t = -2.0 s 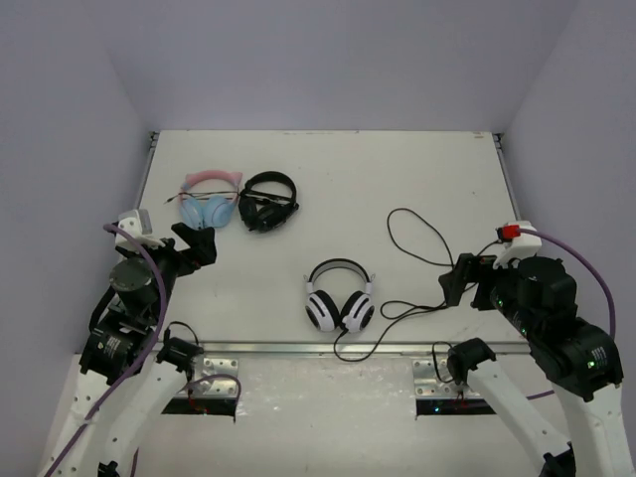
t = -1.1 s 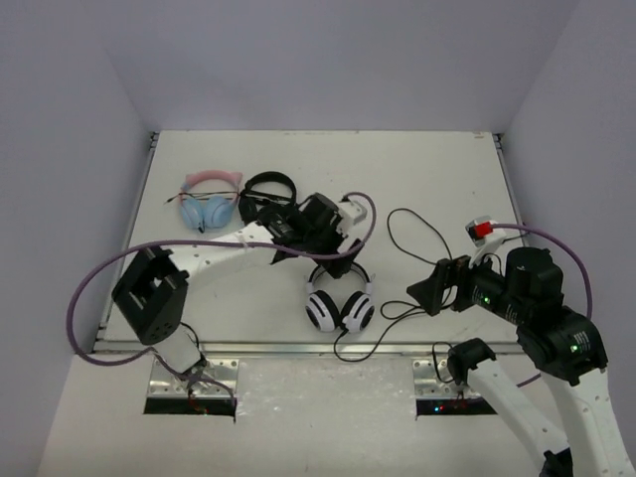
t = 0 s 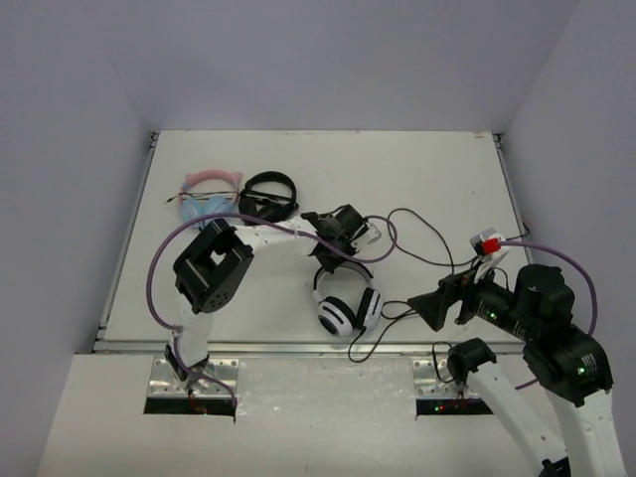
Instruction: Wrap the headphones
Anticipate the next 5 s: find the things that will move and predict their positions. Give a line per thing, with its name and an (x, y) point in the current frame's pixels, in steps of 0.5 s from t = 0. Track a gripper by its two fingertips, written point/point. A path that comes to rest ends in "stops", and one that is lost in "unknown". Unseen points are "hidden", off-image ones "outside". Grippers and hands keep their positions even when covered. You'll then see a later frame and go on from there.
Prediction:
white and black headphones: (347, 301) (323, 222) (312, 205) (298, 163) (288, 168) (316, 231) (335, 284) (350, 340) (342, 336) (333, 302) (347, 257)
black headphone cable: (426, 277) (432, 259) (418, 259) (404, 254) (403, 255) (415, 268) (410, 284) (404, 295) (397, 292) (396, 278) (370, 250)
robot's left gripper: (329, 265)/(330, 266) (269, 207)/(271, 207) (254, 198)/(256, 198) (229, 154)/(231, 154) (220, 160)/(222, 160) (270, 195)/(271, 196) (315, 242)/(316, 243) (336, 292)/(337, 294) (332, 283)/(333, 285) (308, 246)/(309, 248) (300, 202)/(302, 204)
robot's right gripper: (409, 298)/(438, 281) (386, 289)/(406, 265) (359, 271)/(370, 248) (351, 285)/(354, 276) (381, 253)/(381, 253) (400, 235)/(400, 234) (390, 241)/(391, 240) (388, 238)/(388, 237) (371, 258)/(372, 257) (365, 254)/(365, 253) (334, 259)/(338, 243)

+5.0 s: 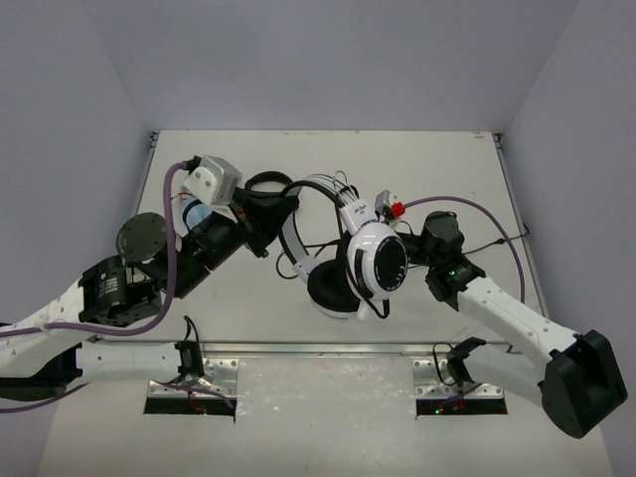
white and black headphones: (348, 253) (309, 158) (258, 66) (290, 110) (345, 195) (357, 195) (337, 153) (290, 100) (292, 132) (311, 234) (321, 280)
black headphone cable: (368, 248) (358, 221) (343, 209) (343, 238) (344, 259) (347, 259) (342, 247) (334, 242) (346, 267) (377, 256) (375, 253)
robot's left gripper: (294, 194)/(296, 196) (234, 144)/(236, 144) (168, 95)/(169, 93) (214, 122)/(217, 121) (276, 174)/(278, 174) (287, 171)/(289, 170) (256, 145)/(259, 144) (222, 115)/(224, 113) (231, 139)/(233, 139) (279, 212)/(281, 212) (287, 239)/(289, 240)
robot's right gripper: (333, 261)/(337, 246) (344, 282)/(344, 282) (376, 298)/(377, 298) (363, 313)/(381, 297) (340, 282)/(352, 258) (299, 262)/(312, 242) (283, 277)/(283, 277) (286, 323)/(286, 322) (293, 311)/(293, 311) (334, 230)/(334, 229) (374, 181)/(374, 181)

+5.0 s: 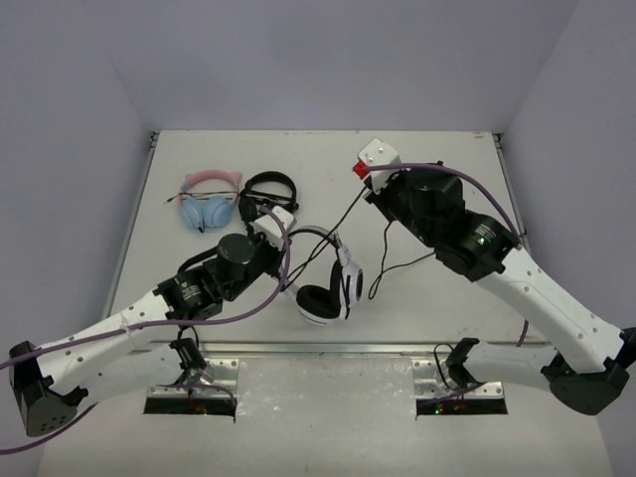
white and black headphones: (322, 280) (313, 274) (316, 274) (325, 224) (329, 142) (337, 122) (324, 107) (316, 124) (317, 187) (330, 256) (337, 281)
black headphone cable: (376, 253) (373, 248) (373, 250) (362, 241) (340, 210) (347, 200) (339, 197) (334, 208) (346, 242) (374, 255) (380, 262)
robot's left gripper: (289, 238)/(290, 239) (271, 240)/(272, 241) (271, 231)/(272, 233) (278, 182)/(279, 183) (264, 106)/(267, 106) (272, 114)/(275, 113) (258, 115)/(260, 114) (250, 123)/(252, 122) (258, 188)/(260, 188) (289, 240)/(290, 240) (295, 263)/(296, 263)
robot's right gripper: (374, 182)/(374, 182) (392, 186)/(393, 186) (372, 196)/(373, 196) (290, 235)/(291, 233) (259, 278)/(260, 277) (289, 302)/(290, 300) (298, 319)/(299, 316) (293, 345)/(294, 344) (296, 325)/(297, 324) (348, 238)/(349, 237) (394, 207)/(394, 206)

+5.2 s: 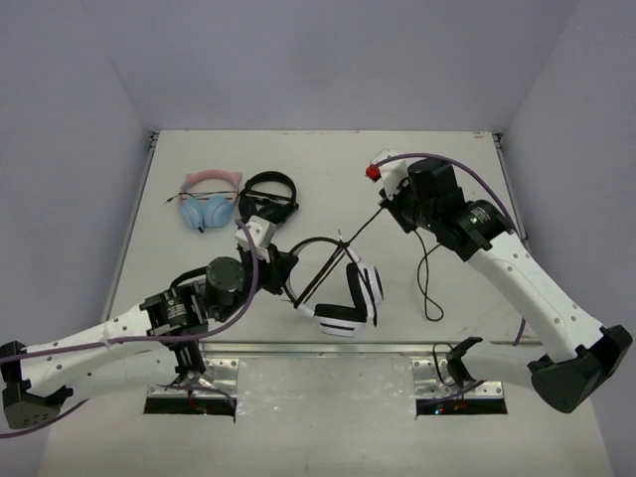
white and black headphones: (340, 291) (333, 269) (339, 195) (324, 115) (314, 142) (334, 228) (344, 299) (334, 313) (340, 287) (362, 229) (381, 127)
black headphone cable: (383, 265) (369, 253) (352, 208) (332, 178) (315, 203) (341, 249) (368, 285) (371, 282) (366, 263) (361, 228) (361, 158)
robot's left gripper: (295, 257)/(297, 258) (291, 227)/(292, 228) (276, 151)/(278, 151) (252, 119)/(255, 118) (260, 122)/(262, 121) (278, 225)/(280, 225) (312, 258)/(314, 259) (294, 276)/(295, 278) (297, 246)/(299, 246) (310, 199)/(311, 200) (299, 101)/(301, 100)
robot's right gripper: (396, 208)/(396, 207) (356, 241)/(358, 240) (313, 278)/(314, 277) (310, 337)/(310, 336) (285, 344)/(286, 343) (333, 254)/(333, 253) (409, 228)/(410, 227) (412, 197)/(413, 197) (417, 185)/(418, 185) (359, 230)/(360, 229) (311, 275)/(312, 273)

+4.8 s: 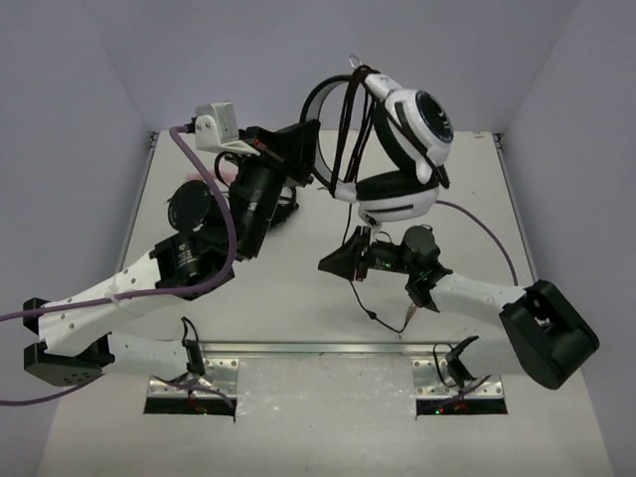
white and black headphones: (390, 149) (362, 101) (336, 132) (320, 240) (328, 303) (329, 281) (355, 211) (357, 190) (353, 185) (347, 181) (343, 180)
black headphone cable: (368, 169) (346, 147) (327, 172) (323, 244) (343, 275) (336, 260) (339, 194) (345, 178) (339, 173) (332, 168) (327, 166)
robot's left gripper: (313, 120)/(315, 120) (285, 88)/(288, 87) (274, 110)/(276, 109) (279, 223)/(281, 223) (296, 264)/(298, 265) (288, 236)/(290, 236) (295, 157)/(296, 158) (293, 156)/(295, 156) (287, 154)/(289, 154) (278, 154)/(281, 154) (276, 153)/(278, 153)
robot's right gripper: (318, 264)/(319, 262) (318, 324)/(318, 323) (295, 359)/(295, 359) (330, 266)/(331, 265) (383, 211)/(384, 210) (377, 230)/(379, 228) (327, 263)/(327, 262) (327, 271)/(342, 252) (349, 248)/(374, 230) (330, 238)/(348, 221) (336, 227)/(350, 217)

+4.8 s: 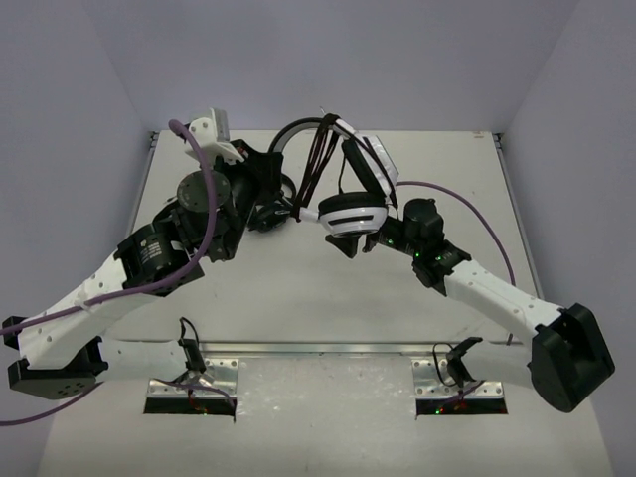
white and black headphones: (344, 179) (342, 180) (338, 175) (346, 165) (351, 160) (344, 166) (338, 206) (346, 261) (345, 288) (338, 284) (333, 266)
black headphone cable: (328, 166) (327, 167) (326, 168) (333, 170) (335, 171) (326, 182) (323, 217) (335, 258) (335, 278) (331, 271) (329, 252)
robot's left gripper: (276, 153)/(278, 153) (277, 154)/(279, 153) (268, 155)/(270, 154) (280, 153)/(282, 152) (286, 159)/(288, 158) (281, 165)/(283, 164) (278, 194)/(279, 193) (306, 239)/(308, 239) (310, 255)/(312, 255) (309, 245)/(310, 246) (314, 225)/(315, 226)
robot's right gripper: (327, 235)/(343, 220) (335, 224)/(343, 217) (333, 228)/(334, 227) (322, 273)/(322, 273) (314, 287)/(314, 286) (299, 299)/(299, 298) (310, 293)/(310, 292) (330, 274)/(331, 273) (346, 271)/(347, 270) (352, 255)/(353, 254) (361, 238)/(365, 232)

